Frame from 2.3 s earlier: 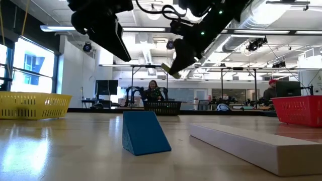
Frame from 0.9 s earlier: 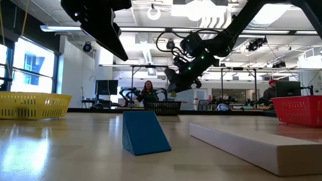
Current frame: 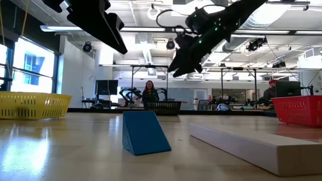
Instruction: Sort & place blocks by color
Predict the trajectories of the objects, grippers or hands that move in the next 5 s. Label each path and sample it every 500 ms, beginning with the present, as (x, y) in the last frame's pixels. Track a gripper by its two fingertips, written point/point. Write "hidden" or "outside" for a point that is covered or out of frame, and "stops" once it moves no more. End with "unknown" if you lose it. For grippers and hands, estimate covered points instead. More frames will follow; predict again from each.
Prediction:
robot's left gripper: (126, 52)/(119, 47) (139, 28)/(127, 18) (144, 8)/outside (157, 9)/outside (171, 45)/(146, 40) (169, 75)/(136, 71) (170, 80)/(133, 77) (169, 93)/(128, 93) (169, 124)/(121, 128) (178, 134)/(136, 138) (163, 144)/(145, 145)
robot's right gripper: (168, 73)/(172, 77) (169, 63)/(172, 69) (171, 46)/(175, 53) (174, 39)/(177, 47) (175, 40)/(178, 48) (176, 41)/(179, 49) (176, 41)/(179, 49) stops

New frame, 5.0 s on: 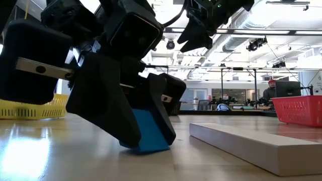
blue triangular block: (143, 131) (133, 107) (99, 82) (72, 63) hidden hidden hidden hidden hidden hidden hidden
robot's left gripper: (163, 144)/(145, 145) (150, 116)/(139, 117) (109, 84)/(102, 85) (81, 72)/(78, 73) (63, 83)/(62, 84) (45, 94)/(46, 96) (42, 97)/(43, 100) (38, 99)/(33, 102) (38, 99)/(33, 102) (39, 99)/(35, 102) (40, 99)/(36, 102)
robot's right gripper: (178, 43)/(180, 51) (181, 41)/(183, 49) (183, 36)/(185, 44) (185, 25)/(187, 36) (188, 22)/(190, 33) (189, 23)/(190, 34) (189, 32)/(189, 39) (173, 15)/(175, 26) (160, 5)/(167, 20) (147, 11)/(166, 30) (169, 45)/(199, 61)

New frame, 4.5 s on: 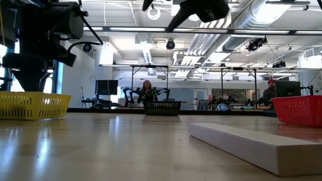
long beige block: (258, 147) (258, 147) (258, 147) (258, 147) (267, 142) (281, 88) (298, 87) (307, 81) hidden hidden hidden
robot's left gripper: (39, 99)/(35, 102) (40, 99)/(36, 102) (41, 99)/(37, 102) (43, 99)/(39, 101) (47, 99)/(43, 101) (52, 99)/(48, 101) (52, 99)/(49, 101) (54, 99)/(50, 101) (56, 99)/(52, 100) (56, 99)/(52, 100) (75, 83)/(69, 81)
robot's right gripper: (147, 11)/(166, 30) (169, 45)/(199, 61) (188, 97)/(220, 104) (199, 137)/(233, 138) (216, 139)/(229, 138) (253, 82)/(260, 79) (266, 88)/(270, 84) (299, 83)/(303, 79) (303, 98)/(303, 94) (293, 96)/(294, 88) (243, 65)/(249, 64)

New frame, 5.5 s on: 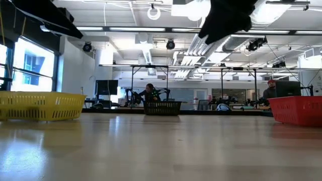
robot's left gripper: (83, 36)/(75, 29) outside (57, 15)/outside (56, 6)/outside (72, 22)/(57, 14) (72, 26)/(58, 18) (72, 31)/(58, 23) (75, 38)/(61, 30) (78, 39)/(67, 33) (80, 39)/(70, 35) (79, 40)/(70, 35)
robot's right gripper: (202, 40)/(208, 45) (181, 27)/(186, 33) (182, 25)/(186, 31) (199, 3)/(202, 12) (224, 24)/(224, 34) (243, 19)/(240, 29) (252, 24)/(249, 34) (255, 32)/(252, 41) (255, 43)/(253, 50) (256, 49)/(254, 56) (256, 51)/(255, 58)

